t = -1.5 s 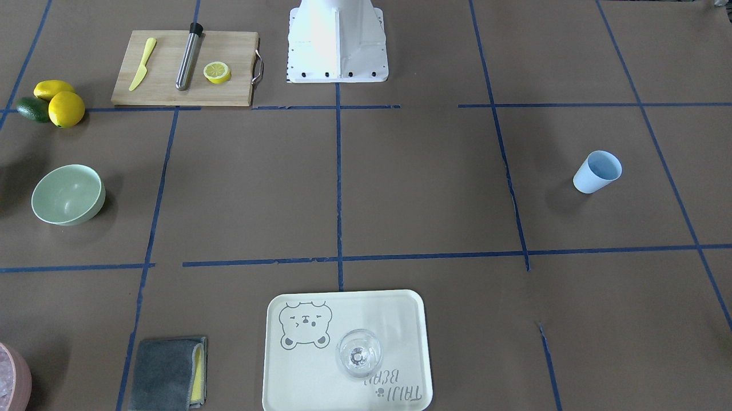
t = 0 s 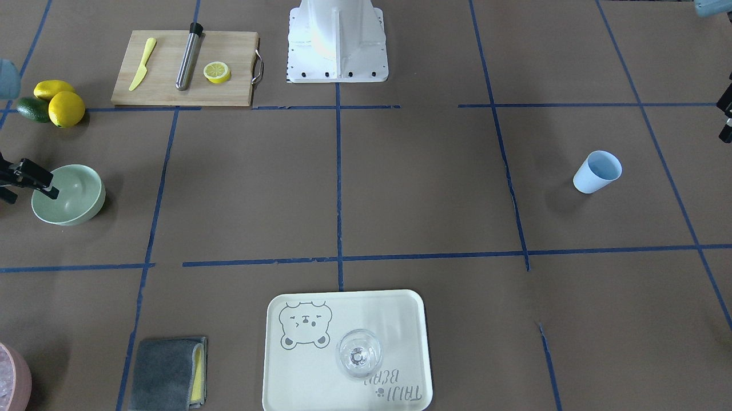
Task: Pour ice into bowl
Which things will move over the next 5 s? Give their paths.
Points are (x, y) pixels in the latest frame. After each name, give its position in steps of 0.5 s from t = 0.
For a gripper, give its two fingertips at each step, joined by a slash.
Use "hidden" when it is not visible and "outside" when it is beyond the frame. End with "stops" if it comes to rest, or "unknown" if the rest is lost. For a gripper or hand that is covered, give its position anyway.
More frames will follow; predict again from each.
green bowl: (67, 195) (69, 194) (79, 185) (117, 176) (197, 167) (237, 161) (256, 157) (275, 153) (288, 153) (302, 152) (321, 153)
robot's left gripper: outside/(712, 139) (715, 148)/(664, 143) (683, 152)/(636, 148) (663, 142)/(620, 138) (627, 145)/(590, 144) (614, 152)/(579, 153) (620, 164)/(585, 167) (611, 176)/(576, 179) (609, 181)/(574, 185) (608, 186)/(582, 189) (611, 182)/(582, 183)
robot's right gripper: (64, 196)/(25, 199) (64, 194)/(32, 196) (58, 193)/(55, 193) (84, 182)/(83, 182) (172, 172)/(171, 172) (235, 157)/(233, 157) (249, 155)/(247, 155) (250, 155)/(248, 155) (251, 154)/(249, 154) (256, 154)/(254, 154) (303, 158)/(301, 158)

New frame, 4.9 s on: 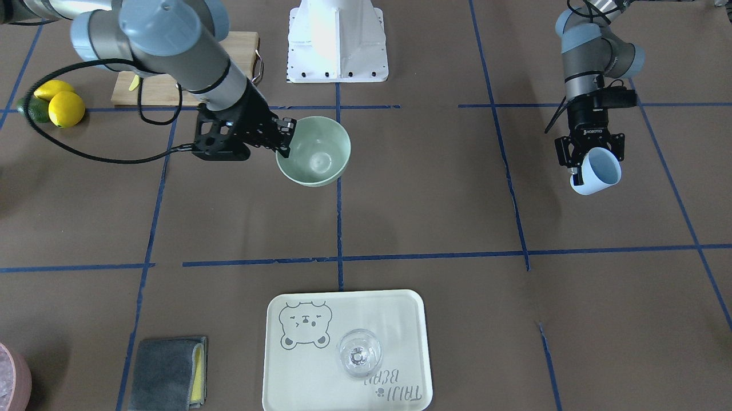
green bowl: (313, 152) (373, 163) (409, 171) stops
light blue cup: (596, 171) (606, 169) (616, 171) (598, 169) (568, 165) (538, 160) (508, 145) (497, 144) (487, 144) (477, 144) (478, 142)
clear ice cubes: hidden hidden hidden hidden hidden (538, 162) (506, 148) hidden hidden hidden hidden
robot's left gripper: (609, 183)/(581, 185) (620, 180)/(590, 181) (634, 185)/(601, 187) (634, 186)/(600, 187) (608, 181)/(574, 182) (557, 173)/(524, 176) (528, 157)/(497, 162) (492, 149)/(462, 154) (490, 151)/(467, 161) (487, 150)/(476, 161) (484, 147)/(480, 159)
robot's right gripper: (293, 155)/(291, 155) (360, 171)/(358, 171) (383, 173)/(382, 173) (404, 170)/(382, 171) (391, 169)/(350, 171) (314, 174)/(273, 177) (276, 172)/(235, 176) (268, 171)/(227, 175) stops

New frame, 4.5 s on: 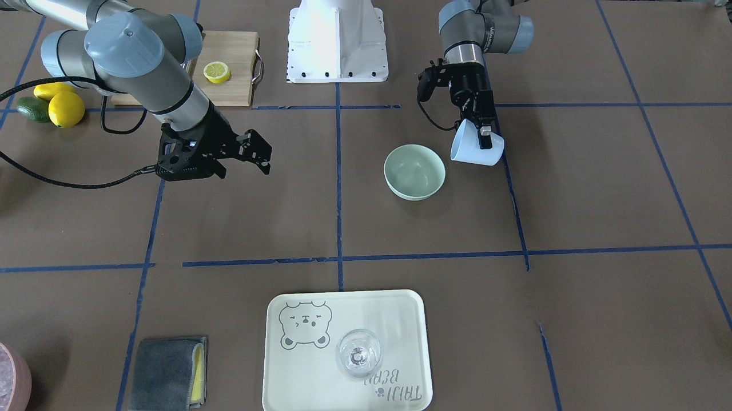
light blue cup: (477, 144) (478, 142) (478, 139) (477, 136) (475, 133) (478, 132) (488, 136) (529, 150) (571, 163) (592, 165) (612, 166)
clear ice cubes: hidden hidden (454, 142) (439, 156) (423, 170) (413, 179) stops
robot's left gripper: (487, 150)/(476, 161) (484, 147)/(480, 159) (482, 142)/(484, 155) (477, 138)/(483, 152) (477, 137)/(482, 151) (478, 129)/(482, 144) (484, 136)/(484, 148) (531, 161)/(526, 165) (598, 178)/(581, 177) (635, 181)/(603, 177) (641, 183)/(601, 180)
robot's right gripper: (267, 171)/(227, 175) (266, 172)/(226, 175) (267, 170)/(227, 174) (267, 169)/(227, 173) (268, 169)/(228, 173) (282, 165)/(242, 169) (330, 168)/(290, 171) (367, 171)/(327, 173) (401, 166)/(361, 169) (412, 169)/(373, 171) (411, 171)/(374, 173)

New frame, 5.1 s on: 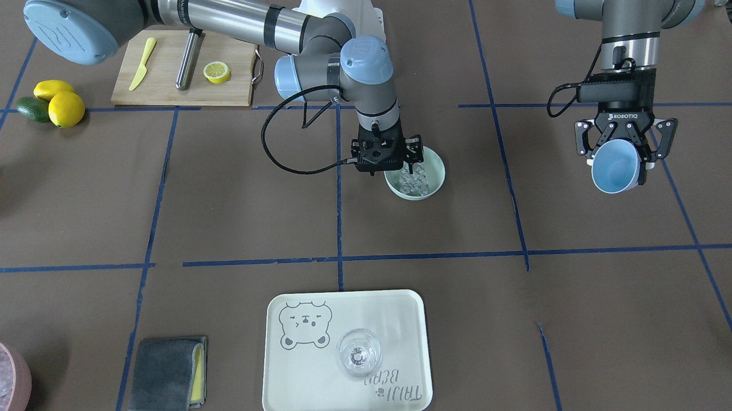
green bowl: (414, 172) (416, 172) (418, 172) (415, 173) (362, 178) (310, 183) (261, 186) (229, 181) (204, 177) (181, 173) (139, 170)
light blue cup: (615, 167) (621, 173) (626, 178) (631, 183) (624, 177) (616, 171) (609, 167) (603, 171) stops
clear ice cubes: (413, 179) (414, 179) (416, 178) (413, 179) (363, 183) (313, 187) (267, 190) (237, 185) (212, 181) (190, 176) (149, 173)
robot's left gripper: (639, 183)/(599, 180) (634, 186)/(595, 183) (631, 195)/(592, 193) (645, 196)/(610, 194) (646, 186)/(615, 185) (624, 181)/(597, 182) (620, 179)/(594, 181) (614, 183)/(588, 186) (617, 180)/(581, 183) (623, 171)/(584, 173) (637, 164)/(592, 166)
robot's right gripper: (410, 171)/(374, 173) (402, 171)/(379, 172) (391, 175)/(389, 175) (389, 179)/(387, 180) (344, 184)/(342, 184) (278, 191)/(276, 192) (235, 196)/(232, 196) (203, 190)/(201, 190) (180, 186)/(177, 187) (164, 185)/(162, 185) (120, 175)/(117, 176)

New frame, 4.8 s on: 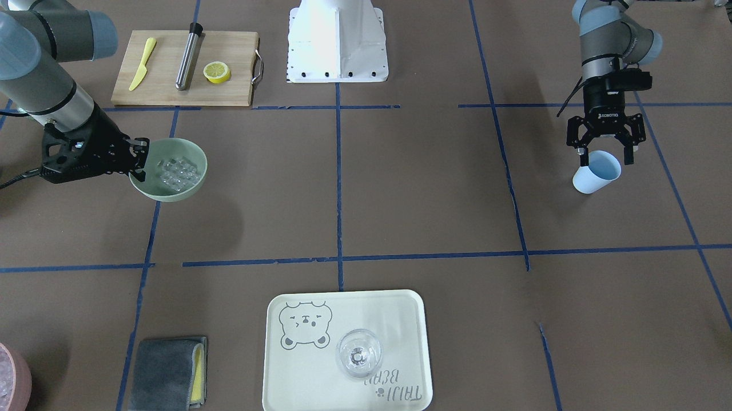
green bowl: (168, 170) (99, 169) (67, 175) (65, 187) (63, 191) stops
clear ice cubes: (177, 174) (111, 173) (81, 179) (80, 190) stops
robot's left gripper: (629, 165)/(587, 166) (658, 169)/(609, 170) (675, 179)/(623, 176) (676, 183)/(624, 179) (686, 183)/(635, 179) (720, 185)/(666, 180) outside/(709, 174) outside outside outside outside
robot's right gripper: (143, 178)/(140, 179) (76, 178)/(74, 178) (35, 176)/(33, 177) (40, 188)/(38, 189) (49, 186)/(14, 192) (7, 184)/outside outside outside outside outside outside

